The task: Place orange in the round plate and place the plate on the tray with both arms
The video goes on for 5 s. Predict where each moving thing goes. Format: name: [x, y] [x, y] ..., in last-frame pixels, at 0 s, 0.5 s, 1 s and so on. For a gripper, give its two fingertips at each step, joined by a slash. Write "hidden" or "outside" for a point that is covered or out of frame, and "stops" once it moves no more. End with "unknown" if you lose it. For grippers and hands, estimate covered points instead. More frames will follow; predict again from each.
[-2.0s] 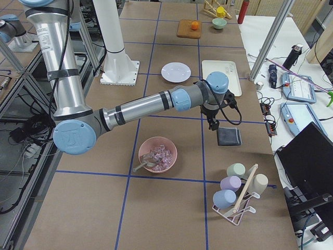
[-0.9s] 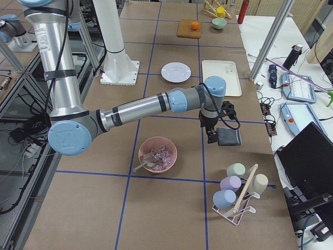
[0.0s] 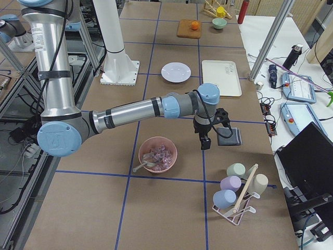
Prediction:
orange: [195, 26] [195, 26] [195, 26] [195, 26] [195, 26] [195, 26] [195, 26] [196, 26] [195, 34] [186, 55] [182, 65]
robot's left gripper: [190, 0]/[188, 4] [188, 1]/[186, 5] [190, 4]/[189, 8] [198, 16]/[196, 21] [198, 20]/[196, 26] [196, 22]/[195, 28] [196, 24]/[194, 30] [197, 26]/[196, 30] [197, 31]/[198, 35] [188, 51]/[190, 55] [179, 68]/[181, 73]
robot's right gripper: [197, 134]/[203, 149] [197, 131]/[204, 146] [196, 126]/[203, 141] [197, 121]/[203, 136] [197, 118]/[202, 132] [196, 118]/[201, 132] [196, 118]/[200, 133] [195, 118]/[200, 132] [195, 117]/[199, 131] [194, 115]/[198, 130] [193, 114]/[197, 128]

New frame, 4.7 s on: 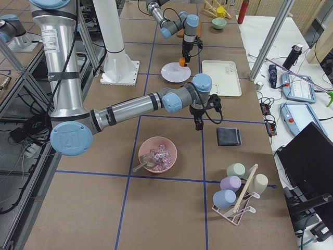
orange: [183, 62] [181, 67] [178, 71] [177, 74] hidden hidden hidden [177, 74] stops
robot's left gripper: [184, 59]/[186, 64] [176, 71]/[178, 76] [175, 71]/[176, 77] [177, 68]/[178, 75] [181, 57]/[183, 63] [183, 48]/[186, 52] [184, 46]/[187, 51] stops
robot's right gripper: [194, 115]/[198, 129] [193, 113]/[197, 127] [193, 113]/[197, 127] [193, 111]/[197, 124] [189, 96]/[191, 109] [181, 80]/[180, 92] [180, 73]/[177, 85] [179, 71]/[175, 83] [178, 72]/[174, 84] stops

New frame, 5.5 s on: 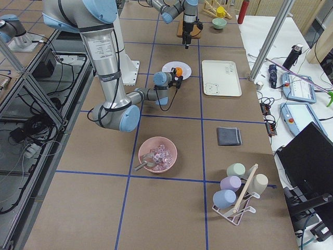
orange: [178, 72] [182, 69] [186, 67] [189, 64] [205, 66] [219, 69] [221, 71] [223, 73] stops
white round plate: [176, 71] [180, 69] [183, 66] [186, 64] [202, 66] [216, 68] [218, 70] [219, 72] stops
robot's left gripper: [184, 45]/[186, 49] [184, 45]/[186, 49] [184, 44]/[186, 48] [184, 43]/[186, 47] [183, 41]/[185, 45] [182, 39]/[184, 42] [181, 38]/[183, 41] [181, 38]/[184, 41] [182, 37]/[185, 41] [185, 34]/[187, 38] [187, 25]/[187, 29]
robot's right gripper: [176, 75]/[175, 78] [177, 73]/[176, 75] [178, 72]/[178, 72] [183, 69]/[182, 70] [195, 67]/[195, 67] [210, 70]/[210, 71] [214, 74]/[213, 75] [215, 69]/[211, 74] [204, 65]/[197, 75] [205, 70]/[198, 82] [215, 92]/[212, 107]

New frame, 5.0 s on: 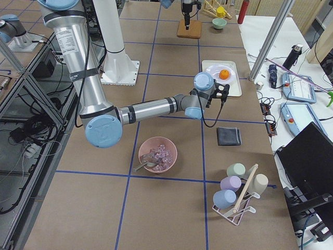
robot's left gripper: [187, 26]/[187, 29] [189, 14]/[188, 18] [191, 9]/[189, 13] [192, 6]/[190, 11] [192, 4]/[190, 9] [190, 5]/[188, 10] stops
robot's right gripper: [214, 91]/[211, 105] [219, 108]/[220, 123] [220, 119]/[225, 134] [219, 122]/[226, 136] [218, 121]/[225, 135] [217, 120]/[224, 133] [216, 119]/[223, 132] stops

